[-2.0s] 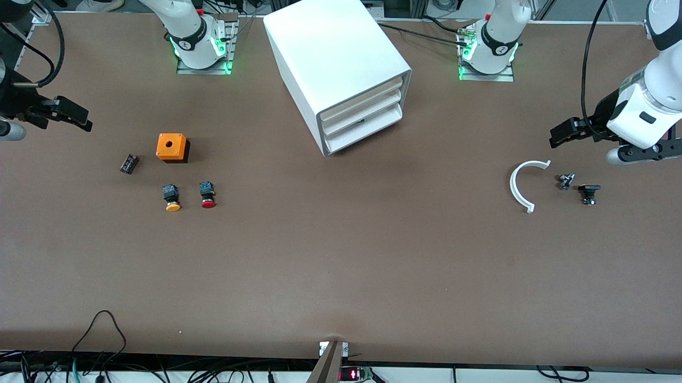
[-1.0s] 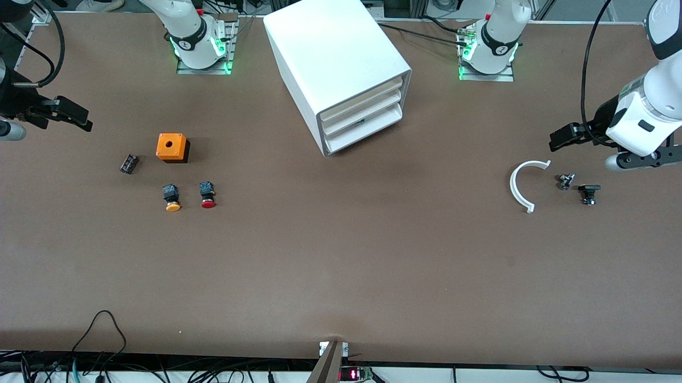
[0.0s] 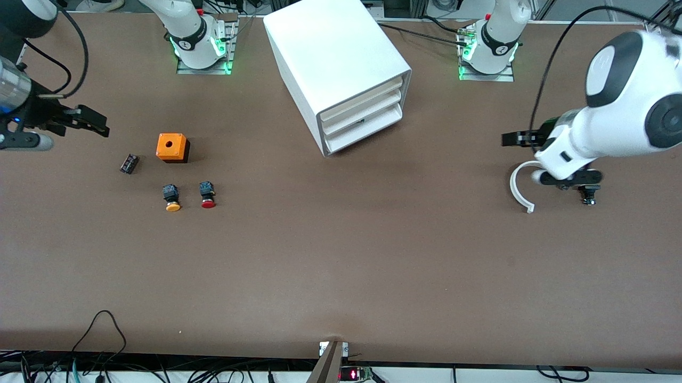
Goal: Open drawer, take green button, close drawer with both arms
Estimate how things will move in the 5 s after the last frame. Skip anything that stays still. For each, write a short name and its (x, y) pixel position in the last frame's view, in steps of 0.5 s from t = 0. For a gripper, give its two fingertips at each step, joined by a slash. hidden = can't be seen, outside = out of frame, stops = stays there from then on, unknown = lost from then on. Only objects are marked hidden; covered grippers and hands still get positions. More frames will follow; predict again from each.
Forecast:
white drawer: (351, 110) (351, 110) (351, 110) (351, 110) (356, 117) (375, 143) stops
robot's left gripper: (503, 141)/(538, 140) (413, 137)/(439, 138) (382, 126)/(401, 136) (379, 120)/(393, 131) (379, 122)/(385, 127) (406, 151)/(411, 155) (421, 168)/(436, 180) (499, 170)/(526, 189) (564, 128)/(605, 133) (567, 136)/(607, 136) (567, 136)/(607, 136)
robot's right gripper: (66, 132)/(106, 134) (96, 152)/(135, 150) (114, 150)/(153, 142) (118, 157)/(154, 139) (159, 178)/(188, 152) (228, 199)/(250, 170) (314, 179)/(325, 148) (343, 173)/(346, 143) (360, 167)/(357, 139) (368, 170)/(364, 143) (368, 170)/(364, 143)

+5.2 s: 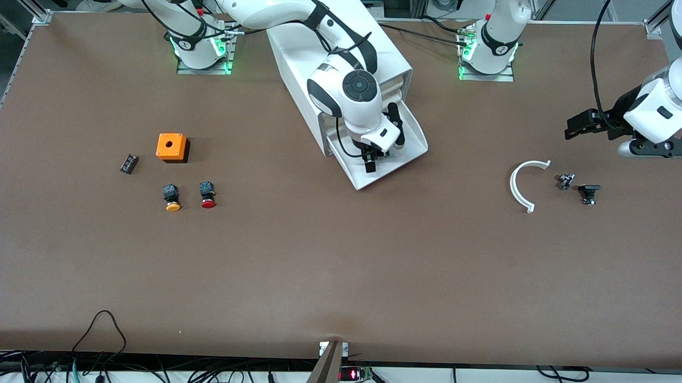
white drawer: (375, 143) (375, 143) (375, 143) (375, 143) (375, 143) (375, 143) (375, 143) (375, 143) (367, 132) (356, 117) (351, 110)
green push button: (376, 151) (376, 151) (380, 156) (377, 167) (331, 198) (279, 211) (244, 203) (228, 199) stops
robot's left gripper: (568, 136)/(607, 136) (568, 136)/(608, 136) (568, 136)/(608, 136) (569, 140)/(609, 140) (565, 146)/(605, 146) (537, 162)/(576, 164) (447, 196)/(479, 191) (421, 200)/(447, 193) (390, 174)/(414, 167) (374, 146)/(398, 140) (368, 132)/(393, 126)
robot's right gripper: (370, 169)/(365, 142) (371, 171)/(367, 145) (375, 169)/(372, 155) (371, 177)/(369, 165) (315, 211)/(319, 197) (261, 214)/(271, 203) (231, 199)/(243, 194) (218, 197)/(230, 195) (212, 203)/(235, 200) (196, 197)/(228, 193) (140, 176)/(179, 173)

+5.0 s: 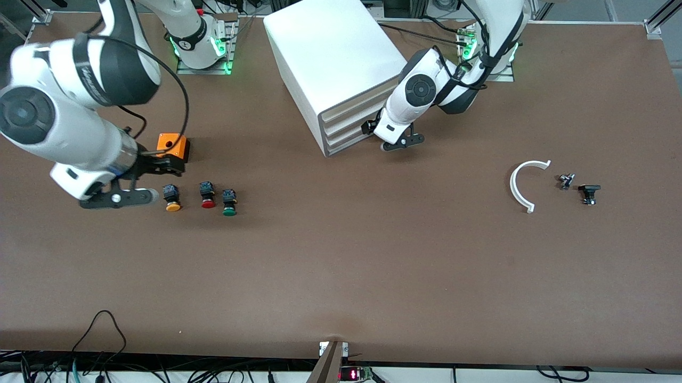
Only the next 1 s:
robot's left gripper: (368, 132)/(393, 126) (392, 159)/(419, 153) (501, 162)/(533, 158)
robot's right gripper: (139, 176)/(178, 173) (53, 169)/(96, 174) (34, 150)/(77, 155)

